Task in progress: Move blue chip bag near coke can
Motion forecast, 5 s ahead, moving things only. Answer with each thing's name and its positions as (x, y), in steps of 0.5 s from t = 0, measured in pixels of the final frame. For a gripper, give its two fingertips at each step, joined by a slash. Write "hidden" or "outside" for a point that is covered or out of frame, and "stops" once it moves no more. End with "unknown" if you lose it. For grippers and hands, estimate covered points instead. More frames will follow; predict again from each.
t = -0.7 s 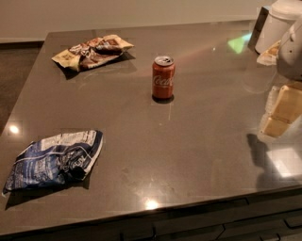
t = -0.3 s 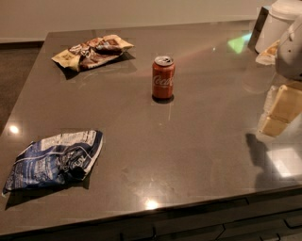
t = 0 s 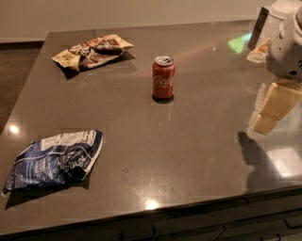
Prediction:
robot gripper: (255, 136)/(249, 59) (218, 136)/(216, 63) (186, 141)/(187, 71) (159, 149)/(162, 80) (142, 156)/(146, 88) (125, 163)/(130, 94) (107, 170)/(111, 102) (90, 177)/(95, 110) (81, 179)/(87, 122) (79, 173)/(83, 142) (80, 163)/(82, 155)

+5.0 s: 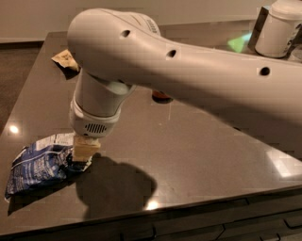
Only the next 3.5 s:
blue chip bag: (51, 163) (70, 143) (96, 123) (121, 107) (137, 105) (152, 102) (159, 104) (159, 106)
robot gripper: (80, 163)/(82, 155) (91, 147)/(93, 140) (112, 126)/(114, 120) (135, 110)/(136, 104) (151, 107)/(152, 101) (167, 104)/(168, 98) (172, 108)/(174, 94) (172, 113)/(175, 90)

